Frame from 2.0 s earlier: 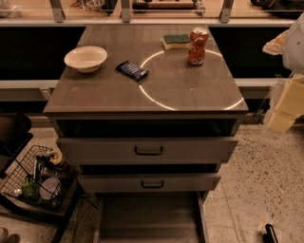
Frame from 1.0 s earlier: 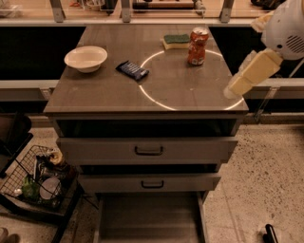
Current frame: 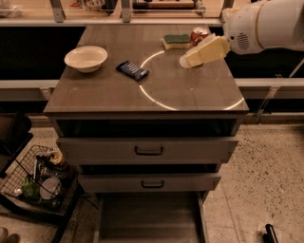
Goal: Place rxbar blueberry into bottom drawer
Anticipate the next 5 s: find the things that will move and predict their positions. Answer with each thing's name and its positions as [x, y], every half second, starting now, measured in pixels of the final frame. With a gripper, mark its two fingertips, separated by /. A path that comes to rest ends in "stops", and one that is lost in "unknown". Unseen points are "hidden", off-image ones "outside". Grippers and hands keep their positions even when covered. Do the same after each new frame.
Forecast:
robot gripper with yellow fingers: [181, 63]/[222, 12] [176, 64]/[216, 15] [160, 67]/[198, 24] [144, 71]/[178, 31] [133, 74]/[166, 38] [125, 78]/[156, 44] [117, 82]/[147, 50] [117, 82]/[142, 54] [117, 82]/[138, 59] [118, 82]/[133, 64] [119, 79]/[129, 66]

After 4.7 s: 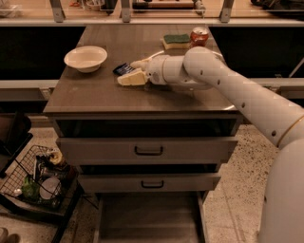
dark blue snack bar: [130, 72] [128, 72] [128, 73] [128, 73] [128, 73] [129, 71] [134, 66] [133, 54] [136, 56] [155, 70] [174, 85]
robot gripper with yellow fingers: [118, 81]/[131, 65] [119, 78]/[129, 66] [120, 77]/[128, 67] [120, 77]/[128, 67] [120, 77]/[128, 67] [121, 75]/[130, 65] [125, 70]/[134, 60] [124, 59]/[133, 47] [127, 60]/[136, 48] [145, 75]/[155, 61] [162, 90]/[173, 75]

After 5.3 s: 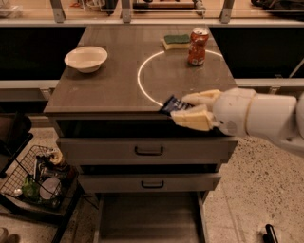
dark blue snack bar: [184, 109] [210, 142] [222, 163] [219, 165] [219, 182] [215, 203] [206, 217] [200, 215] [182, 210] [165, 217] [155, 224]
robot gripper with yellow fingers: [171, 115]/[182, 99] [195, 148]/[208, 133] [209, 168]/[222, 154] [206, 170]/[219, 157] [207, 189]/[217, 175] [204, 211]/[213, 195] [198, 224]/[205, 209] [192, 223]/[199, 208] [175, 217]/[180, 203] [159, 223]/[164, 210] [149, 229]/[154, 217]

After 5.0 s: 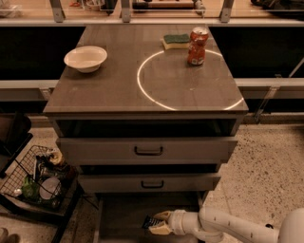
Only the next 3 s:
dark blue snack bar: [155, 224] [151, 224] [142, 225] [133, 226] stops
robot gripper with yellow fingers: [149, 229]/[154, 217] [146, 229]/[150, 217] [138, 230]/[141, 218] [128, 231]/[131, 220] [127, 231]/[130, 219] [127, 230]/[131, 217] [126, 229]/[132, 214]

